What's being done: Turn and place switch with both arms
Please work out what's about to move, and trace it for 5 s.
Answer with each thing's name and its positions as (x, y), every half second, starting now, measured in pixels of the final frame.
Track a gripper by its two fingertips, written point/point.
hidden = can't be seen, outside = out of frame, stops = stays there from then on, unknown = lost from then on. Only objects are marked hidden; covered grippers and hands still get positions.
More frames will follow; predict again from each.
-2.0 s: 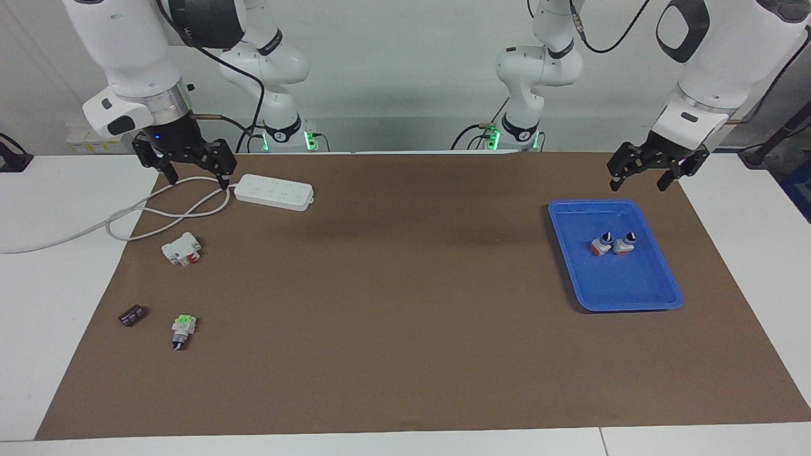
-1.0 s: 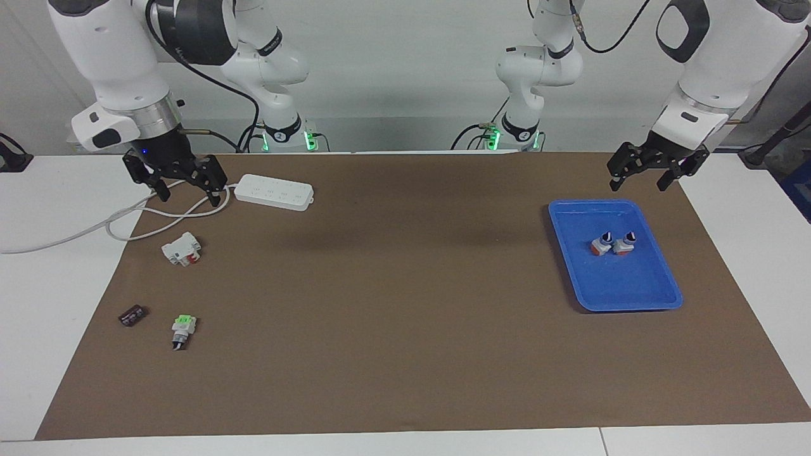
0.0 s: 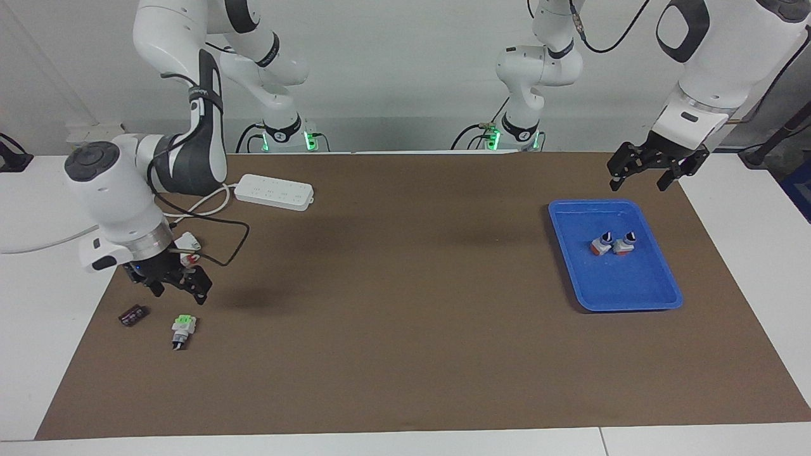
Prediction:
white and green rotary switch with black knob: (184, 331) (184, 331) (182, 332) (185, 332) (234, 309) (293, 263) (335, 235) (376, 216) (413, 194) (432, 179) (437, 175)
robot's left gripper: (615, 188)/(659, 187) (615, 188)/(659, 187) (615, 188)/(659, 187) (615, 188)/(659, 187) (615, 188)/(659, 187) (622, 188)/(665, 186) (606, 183)/(639, 184) (574, 179)/(594, 183) (555, 176)/(565, 181) (507, 171)/(510, 172) (488, 181)/(488, 179)
robot's right gripper: (160, 306)/(198, 314) (160, 321)/(197, 327) (175, 325)/(200, 329) (187, 328)/(203, 330) (228, 305)/(246, 304) (284, 262)/(302, 257) (340, 233)/(355, 223) (378, 215)/(388, 204) (412, 196)/(417, 184) (422, 188)/(425, 175) (429, 184)/(429, 171)

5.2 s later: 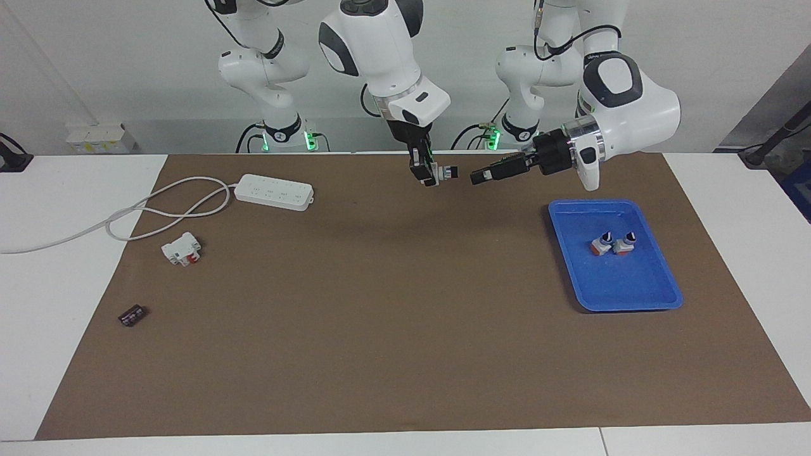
robot's left gripper: (474, 180)/(475, 178) (456, 183)/(457, 180) (468, 185)/(467, 183) (472, 178)/(472, 176) (466, 175)/(467, 173) (455, 171)/(456, 169) (454, 170)/(455, 169) (454, 171)/(455, 171) (454, 172)/(454, 172) (452, 174)/(452, 173) (449, 178)/(449, 176)

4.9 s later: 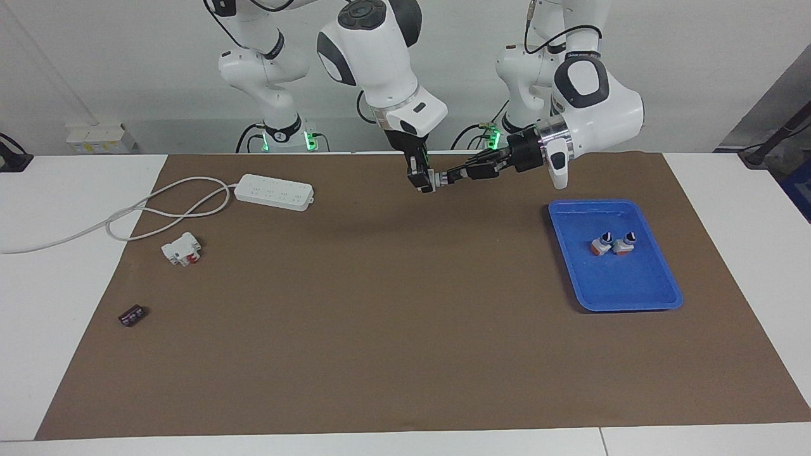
white and green rotary switch with black knob: (437, 180) (435, 184) (433, 186) (434, 190) (437, 203) (470, 207) (540, 216) (592, 226) (612, 237) (652, 274) (643, 280)
robot's left gripper: (450, 176)/(450, 175) (446, 182)/(446, 180) (448, 184)/(447, 181) (449, 187)/(448, 184) (453, 199)/(452, 196) (474, 203)/(473, 200) (550, 206)/(549, 203) (596, 216)/(598, 215) (638, 242)/(641, 241) (659, 265)/(662, 265) (648, 271)/(651, 270)
robot's right gripper: (427, 191)/(427, 177) (424, 195)/(423, 182) (426, 196)/(425, 183) (431, 196)/(429, 176) (436, 190)/(433, 161) (390, 190)/(393, 158) (348, 192)/(373, 160) (286, 203)/(329, 183) (223, 192)/(273, 185) (194, 166)/(244, 168) (189, 161)/(237, 163)

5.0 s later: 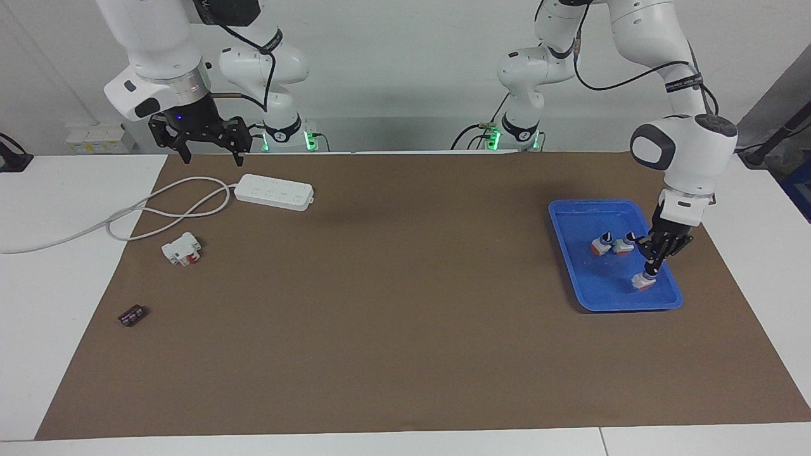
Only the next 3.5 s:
robot's left gripper: (649, 271)/(652, 270) (642, 272)/(649, 270) (649, 265)/(667, 263) (634, 223)/(658, 224) (623, 191)/(655, 194) (619, 198)/(666, 202) (625, 196)/(673, 199) (621, 189)/(668, 193)
robot's right gripper: (189, 161)/(237, 163) (182, 164)/(229, 166) (183, 164)/(230, 166) (181, 175)/(229, 176) stops

